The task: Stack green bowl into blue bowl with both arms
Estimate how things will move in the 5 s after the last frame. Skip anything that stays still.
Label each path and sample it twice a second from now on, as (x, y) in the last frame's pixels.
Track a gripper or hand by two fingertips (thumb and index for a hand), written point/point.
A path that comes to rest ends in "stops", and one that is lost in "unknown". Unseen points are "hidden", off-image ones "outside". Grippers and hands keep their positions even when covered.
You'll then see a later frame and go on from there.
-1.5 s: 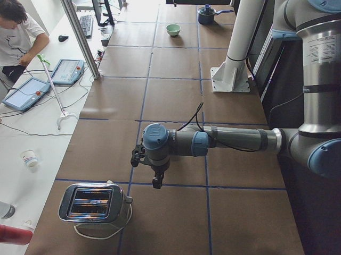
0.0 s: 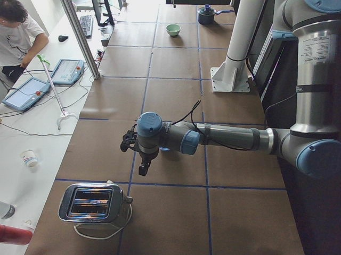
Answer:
blue bowl: (166, 143) (166, 143) (166, 143) (166, 143) (163, 137) (155, 120) (156, 92) (162, 78) (166, 76) (169, 75) (169, 75)
robot's left gripper: (146, 172)/(153, 155) (157, 160)/(159, 144) (165, 156)/(165, 141) (166, 159)/(167, 145) (164, 153)/(164, 146) (159, 135)/(159, 134) (158, 96)/(157, 96) (167, 79)/(167, 79) (171, 80)/(171, 80) (171, 82)/(170, 77) (161, 96)/(164, 86)

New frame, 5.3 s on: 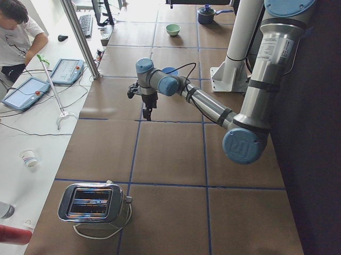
green bowl: (173, 30) (173, 30) (173, 30) (173, 30) (172, 30) (172, 34) (171, 47) (170, 60) (169, 70) stops
robot's left gripper: (150, 121)/(155, 109) (155, 172)/(161, 155) (165, 181)/(170, 163) (164, 180)/(169, 162) stops
robot's right gripper: (172, 9)/(170, 5) (171, 9)/(170, 5) (170, 18)/(169, 14) (171, 28)/(171, 24) (173, 29)/(173, 28) (169, 29)/(169, 29) (162, 40)/(163, 40) (169, 59)/(169, 59) (173, 67)/(173, 67) (172, 69)/(172, 68) (170, 68)/(174, 65)

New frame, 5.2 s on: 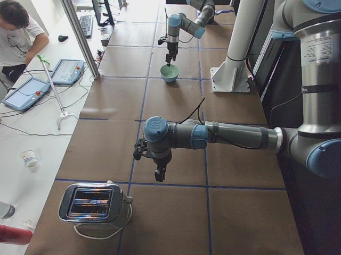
hand on the left: outside outside outside outside outside outside outside (12, 45)/(13, 48) (12, 67)/(11, 71) (13, 87)/(10, 91) outside
robot's left gripper: (163, 178)/(168, 160) (163, 177)/(167, 159) (163, 179)/(166, 160) (162, 179)/(166, 161) (165, 182)/(168, 164) (166, 184)/(170, 166) (167, 185)/(170, 166) stops
robot's right gripper: (169, 66)/(174, 61) (164, 52)/(167, 46) (158, 27)/(158, 21) (167, 9)/(166, 4) (176, 7)/(174, 2) stops

